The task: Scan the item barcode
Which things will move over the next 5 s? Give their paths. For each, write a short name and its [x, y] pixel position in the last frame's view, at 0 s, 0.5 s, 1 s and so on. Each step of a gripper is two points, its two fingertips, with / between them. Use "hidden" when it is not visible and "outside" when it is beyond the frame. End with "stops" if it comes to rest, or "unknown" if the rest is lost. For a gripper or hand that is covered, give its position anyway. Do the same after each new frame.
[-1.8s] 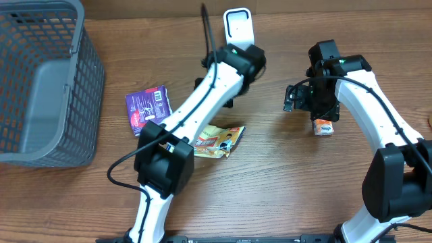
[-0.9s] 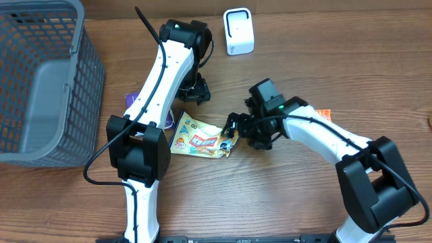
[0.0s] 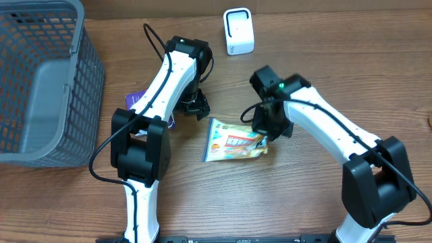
yellow and white printed pouch: [234, 141] [308, 130] [268, 137] [250, 141] [262, 133] [264, 130] [271, 123] [268, 125] [262, 129] [263, 137] [266, 146]
robot's left gripper: [167, 123]/[195, 119] [177, 122]/[204, 118] [178, 121]/[205, 118] [198, 125]/[198, 125] [240, 138]/[241, 138] [258, 124]/[258, 124] [257, 100]/[257, 100] [211, 64]/[211, 64] [217, 83]/[217, 83] [225, 107]/[225, 107] [236, 123]/[236, 123]
robot's right gripper: [268, 133]/[268, 133] [319, 101]/[319, 101] [290, 118]/[290, 118] [280, 119]/[280, 119] [277, 112]/[277, 112] [260, 106]/[260, 106] [260, 116]/[260, 116] [237, 137]/[247, 139] [259, 103]/[268, 106] [259, 138]/[259, 138] [266, 131]/[267, 132]

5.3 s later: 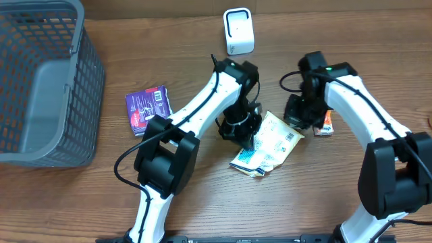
yellow and white printed pouch: [267, 145] [265, 149] [264, 149] [263, 148] [257, 150] [252, 151] [245, 151] [238, 146] [254, 131] [257, 128] [261, 128]
robot's left gripper: [250, 148]/[250, 148] [233, 164]/[233, 164] [224, 127]/[224, 127] [268, 178]/[268, 178] [231, 170]/[231, 170] [210, 123]/[214, 122] [198, 125]/[225, 120] [203, 127]/[223, 124] [210, 144]/[233, 142] [219, 126]/[242, 121] [237, 123]/[238, 123]
robot's right gripper: [290, 126]/[290, 126] [285, 141]/[285, 141] [287, 139]/[287, 139] [287, 138]/[287, 138] [287, 137]/[287, 137] [271, 120]/[299, 129] [264, 139]/[284, 145] [268, 144]/[268, 144] [288, 129]/[293, 131] [283, 130]/[300, 138] [283, 129]/[297, 136]

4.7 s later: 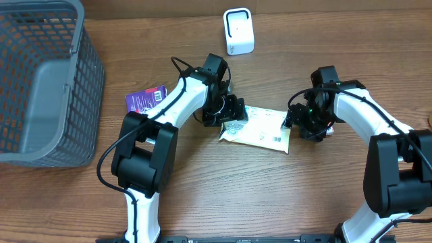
yellow and white printed pouch: [257, 128] [264, 129] [251, 126] [244, 125] [240, 125] [236, 125] [244, 125] [292, 117] [298, 122] [275, 138] [252, 153]
robot's left gripper: [223, 123]/[245, 119] [238, 123]/[238, 123] [237, 118]/[237, 118] [214, 116]/[214, 116] [219, 121]/[219, 121] [219, 122]/[220, 122] [219, 125]/[219, 125] [203, 111]/[205, 111] [202, 112]/[205, 111] [202, 113]/[205, 112] [200, 117]/[204, 116]
robot's right gripper: [282, 128]/[300, 136] [282, 131]/[295, 137] [256, 127]/[280, 136] [251, 121]/[272, 130] [249, 120]/[266, 129] [246, 125]/[255, 130] [257, 129]/[258, 129] [326, 92]/[327, 92] [336, 124]/[337, 124] [300, 139]/[310, 137] [252, 136]/[282, 128]

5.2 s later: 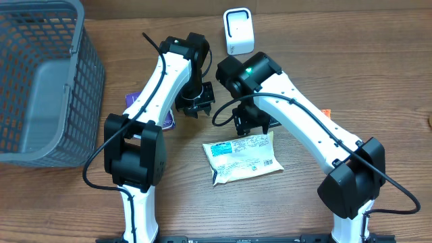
yellow and white printed pouch: [242, 159] [242, 159] [242, 159] [243, 156] [224, 146] [212, 134] [266, 136] [280, 142] stops
robot's left gripper: [198, 116]/[205, 114] [166, 109]/[184, 99] [164, 109]/[183, 99] [163, 110]/[183, 99] [163, 111]/[183, 101] [163, 112]/[183, 101] [162, 112]/[183, 101] [162, 112]/[184, 101] [165, 112]/[188, 102] stops
robot's right gripper: [250, 132]/[284, 123] [202, 157]/[231, 138] [208, 170]/[232, 150] [221, 160]/[222, 160] [210, 151]/[210, 151] [221, 118]/[221, 118] [291, 129]/[291, 129] [308, 120]/[332, 124] [273, 112]/[302, 129] [281, 129]/[297, 155] [276, 133]/[285, 152]

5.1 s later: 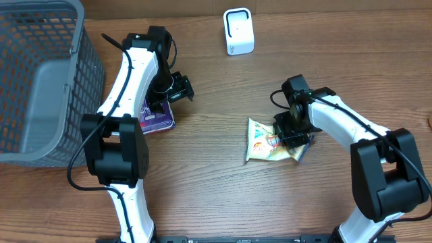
yellow and white printed pouch: [277, 141] [265, 134] [251, 61] [240, 32] [250, 26] [261, 20] [390, 35] hidden hidden hidden hidden
robot's left gripper: [165, 112]/[189, 100] [165, 111]/[189, 100] [165, 112]/[190, 100] [165, 112]/[190, 100] [165, 112]/[190, 100] [170, 112]/[196, 100] [176, 112]/[203, 102] [177, 112]/[204, 102] [177, 112]/[205, 102] [176, 112]/[206, 101] [184, 111]/[213, 101]
robot's right gripper: [277, 138]/[281, 146] [269, 123]/[270, 124] [255, 57]/[256, 57] [247, 22]/[248, 22] [245, 25]/[245, 25] [261, 8]/[262, 8] [414, 32]/[414, 32] outside outside outside [343, 76]/[368, 89]

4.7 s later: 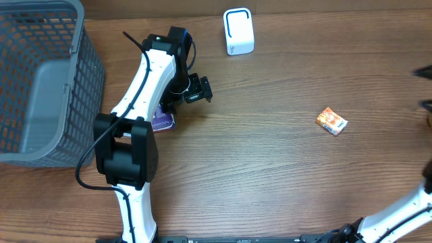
small orange packet: [331, 121] [331, 121] [331, 121] [330, 119] [318, 115] [316, 117] [311, 119] [284, 82] [266, 77] [243, 68] [242, 60]
robot's left gripper: [178, 112]/[207, 101] [186, 111]/[215, 102] [186, 111]/[216, 103] [186, 110]/[216, 102] [187, 110]/[216, 101] [187, 110]/[216, 101] [186, 111]/[216, 102] [186, 111]/[216, 102] [188, 104]/[218, 96] stops
robot's right gripper: [407, 73]/[416, 100] [333, 86]/[364, 94] [333, 118]/[352, 121] [329, 116]/[344, 119] [317, 111]/[330, 113] [318, 115]/[322, 115] [314, 119]/[314, 119] [287, 82]/[287, 82] [260, 84]/[260, 84] [247, 67]/[246, 67] [246, 55]/[246, 55]

